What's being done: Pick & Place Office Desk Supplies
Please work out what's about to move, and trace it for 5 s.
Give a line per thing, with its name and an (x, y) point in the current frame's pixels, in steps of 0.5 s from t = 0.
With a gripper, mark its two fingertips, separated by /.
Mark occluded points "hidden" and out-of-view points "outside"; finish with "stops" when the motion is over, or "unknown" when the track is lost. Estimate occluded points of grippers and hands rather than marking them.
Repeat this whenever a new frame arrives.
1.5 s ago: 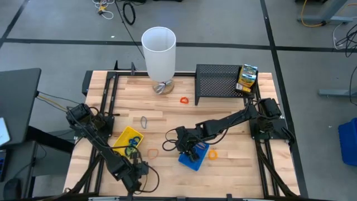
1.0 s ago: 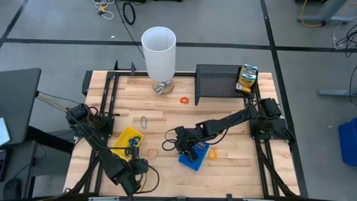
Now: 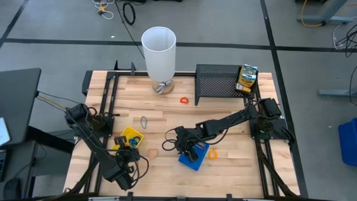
robot's left gripper: (130, 148)/(130, 148) (132, 144)/(134, 150) (149, 142)/(153, 150) (174, 168)/(174, 177) (190, 169)/(186, 178) (181, 140)/(178, 151) (175, 123)/(174, 132) (163, 121)/(162, 129) (159, 119)/(160, 126) (159, 118)/(160, 125) (159, 114)/(160, 121)
robot's right gripper: (178, 154)/(176, 147) (179, 155)/(176, 148) (177, 155)/(174, 148) (177, 155)/(174, 148) (182, 158)/(178, 151) (184, 161)/(181, 154) (181, 161)/(178, 154) (180, 161)/(177, 154) (178, 144)/(176, 138) (182, 141)/(179, 135) (183, 142)/(180, 138)

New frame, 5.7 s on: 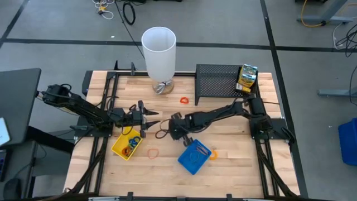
purple hair tie: hidden (171, 117) (169, 116) (167, 116) (166, 116) (165, 116) (153, 123) hidden hidden hidden (130, 136)
robot's left gripper: (159, 114)/(160, 121) (159, 113)/(160, 120) (164, 116)/(164, 123) (166, 111)/(168, 118) (167, 111)/(168, 117) (167, 116)/(167, 117) (157, 123)/(157, 124) (133, 134)/(134, 135) (130, 136)/(131, 140) (132, 129)/(134, 137) (138, 119)/(139, 119)
robot's right gripper: (177, 133)/(177, 133) (172, 115)/(172, 115) (167, 109)/(167, 109) (167, 111)/(167, 111) (168, 112)/(168, 112) (166, 116)/(166, 115) (165, 130)/(163, 121) (171, 131)/(168, 123) stops

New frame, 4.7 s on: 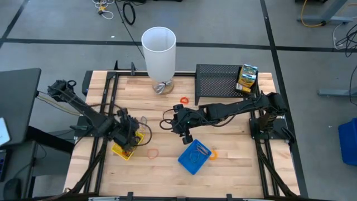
yellow plastic bin: (128, 143) (128, 143) (126, 153) (125, 157) (124, 158) (124, 162) stops
dark orange hair tie: (126, 151) (126, 151) (126, 160) (126, 165) (126, 166) (126, 170) stops
purple hair tie: hidden (130, 136) (126, 146) (124, 150) (124, 151) (123, 156) stops
light blue rubber band: hidden (133, 144) (131, 152) (130, 155) (130, 156) (129, 158) (129, 158) hidden hidden (170, 125) (173, 126)
robot's left gripper: (136, 121)/(138, 128) (137, 120)/(137, 120) (129, 135)/(129, 135) (131, 138)/(131, 138) (134, 136)/(134, 139) (132, 140)/(132, 144) (135, 136)/(135, 136) (145, 127)/(145, 127) (159, 129)/(159, 129) (169, 122)/(169, 122) (173, 123)/(173, 123)
robot's right gripper: (172, 131)/(170, 123) (172, 132)/(170, 124) (174, 134)/(172, 127) (175, 135)/(172, 127) (177, 138)/(174, 131) (177, 139)/(174, 131) (176, 138)/(174, 131) (174, 142)/(172, 135) (168, 132)/(167, 125) (172, 136)/(171, 128) (171, 133)/(170, 126)

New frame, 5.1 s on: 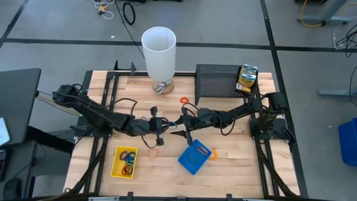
light blue rubber band: (173, 126) (173, 129) (173, 132) (180, 136) hidden hidden hidden (196, 146) (197, 146) (201, 146) (202, 145)
robot's left gripper: (174, 123)/(174, 123) (174, 122)/(174, 122) (170, 127)/(170, 129) (168, 134)/(168, 138) (165, 129)/(166, 134) stops
robot's right gripper: (171, 133)/(170, 126) (171, 129)/(171, 129) (174, 136)/(174, 136) (178, 135)/(178, 135) (192, 150)/(192, 150) (196, 153)/(196, 152) (198, 160)/(196, 152) (201, 160)/(198, 151) (210, 158)/(208, 150) (213, 156)/(212, 147) (222, 152)/(221, 145)

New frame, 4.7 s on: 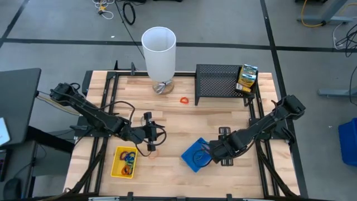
yellow-orange hair tie: hidden hidden hidden hidden (196, 126) (176, 135) (178, 134) (178, 133) (178, 132) (169, 135) (159, 139)
robot's left gripper: (165, 127)/(166, 132) (165, 127)/(165, 132) (165, 127)/(165, 132) (165, 126)/(165, 131) (162, 128)/(163, 133) (171, 134)/(171, 139) (174, 139)/(173, 144) (175, 130)/(175, 141) (177, 127)/(177, 136) (173, 132)/(173, 132) (156, 137)/(156, 137)
robot's right gripper: (221, 151)/(220, 143) (221, 152)/(221, 145) (222, 149)/(222, 148) (229, 134)/(229, 134) (204, 121)/(204, 121) (181, 128)/(181, 128) (181, 127)/(181, 127) (181, 127)/(181, 127) (181, 127)/(181, 127) (176, 141)/(176, 139) (187, 143)/(185, 136)

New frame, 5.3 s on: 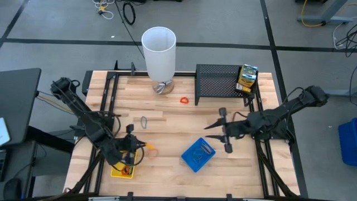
yellow-orange hair tie: (149, 146) (132, 153) (122, 164) (126, 159) (126, 156) hidden (126, 155) stops
pink rubber band: (153, 154) (153, 154) (153, 154) (153, 154) (153, 154) (153, 154) hidden hidden hidden (191, 149) (191, 150)
robot's left gripper: (147, 144)/(147, 144) (131, 149)/(131, 150) (125, 157)/(125, 157) (128, 154)/(128, 158) (125, 148)/(126, 155) (141, 143)/(142, 151) (153, 144)/(153, 152) (156, 147)/(156, 148) (169, 145)/(169, 145) (189, 145)/(189, 145) (193, 146)/(192, 148)
robot's right gripper: (204, 137)/(203, 129) (208, 131)/(208, 125) stops

